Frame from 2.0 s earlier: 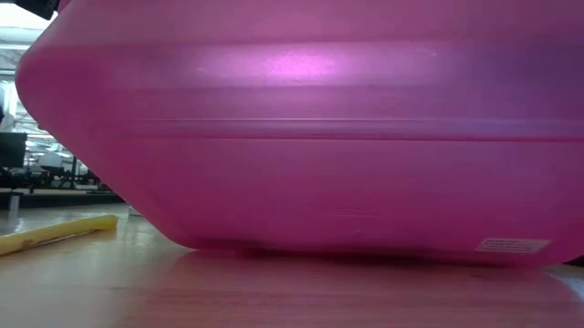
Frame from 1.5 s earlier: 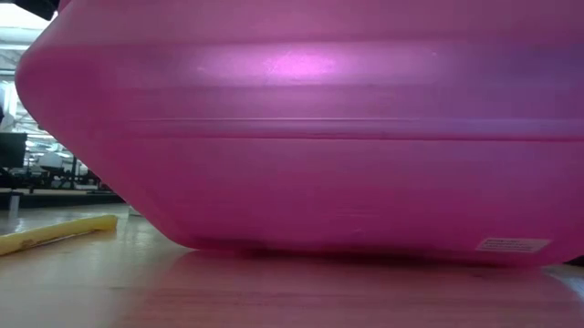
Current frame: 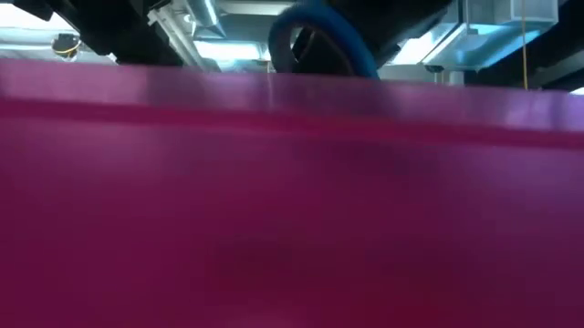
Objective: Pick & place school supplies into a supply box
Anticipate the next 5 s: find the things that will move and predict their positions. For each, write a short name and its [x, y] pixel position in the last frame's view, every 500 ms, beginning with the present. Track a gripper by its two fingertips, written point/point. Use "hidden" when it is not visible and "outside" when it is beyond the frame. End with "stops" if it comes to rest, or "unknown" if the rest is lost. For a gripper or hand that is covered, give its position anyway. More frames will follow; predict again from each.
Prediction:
pink plastic supply box: [315, 211] [367, 220] [409, 228] stops
left gripper: [166, 98]/[188, 80] [166, 98]/[188, 80] [166, 98]/[188, 80] [166, 98]/[188, 80] [166, 98]/[188, 80] [166, 98]/[189, 80] [165, 97]/[190, 78] [162, 94]/[192, 74] [131, 48]/[195, 36] outside outside
right gripper: [297, 105]/[328, 117] [347, 154]/[375, 161] [390, 195]/[421, 199] [373, 175]/[435, 181] [423, 85]/[482, 66] outside outside outside outside outside outside

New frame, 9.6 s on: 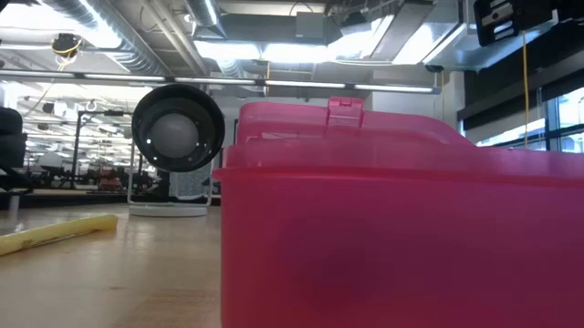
dark grey pen: hidden hidden hidden hidden hidden hidden hidden [365, 97] [375, 94] [392, 90] [401, 87]
left gripper: outside outside outside outside outside outside outside [374, 106]/[391, 87] [387, 104]/[403, 83] [407, 100]/[424, 74] [420, 98]/[436, 69]

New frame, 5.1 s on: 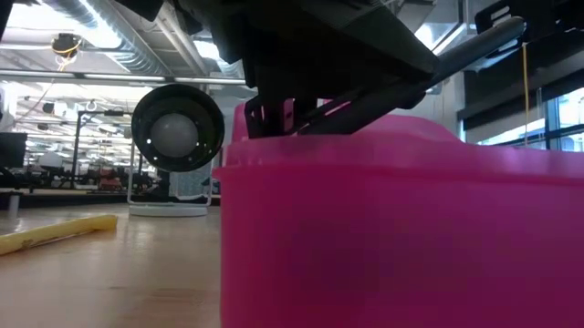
left gripper: [420, 98]/[436, 69] [419, 104]/[439, 72] outside outside outside outside outside [162, 10]/[182, 3] [161, 13]/[180, 7] stops

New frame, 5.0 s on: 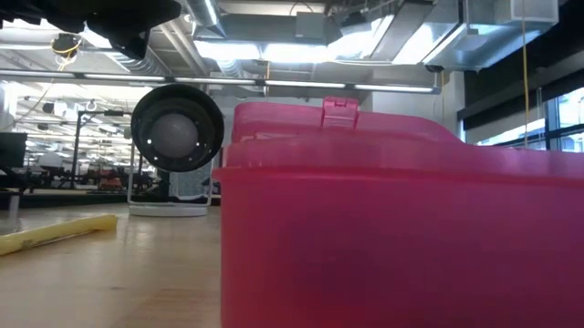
black pen: hidden hidden hidden hidden hidden hidden hidden hidden hidden [429, 130] [436, 144]
right gripper: outside outside outside outside outside outside outside outside outside [476, 169]/[497, 179] [489, 175]/[513, 184]

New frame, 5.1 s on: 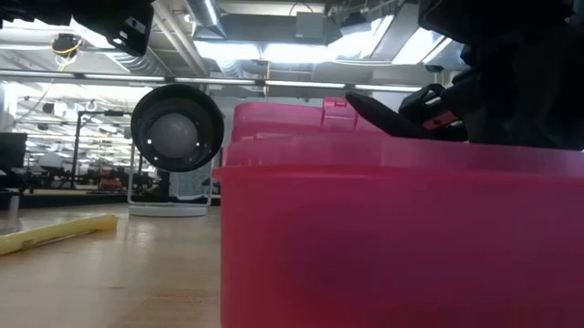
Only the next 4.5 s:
left gripper: outside outside outside [176, 16]/[186, 6] [189, 21]/[186, 3] [195, 34]/[189, 3] outside [126, 124]/[161, 95] [71, 189]/[115, 188] [53, 216]/[102, 221]
right gripper: [493, 177]/[516, 186] [479, 173]/[538, 184] [546, 100]/[582, 106] outside outside outside outside outside outside outside

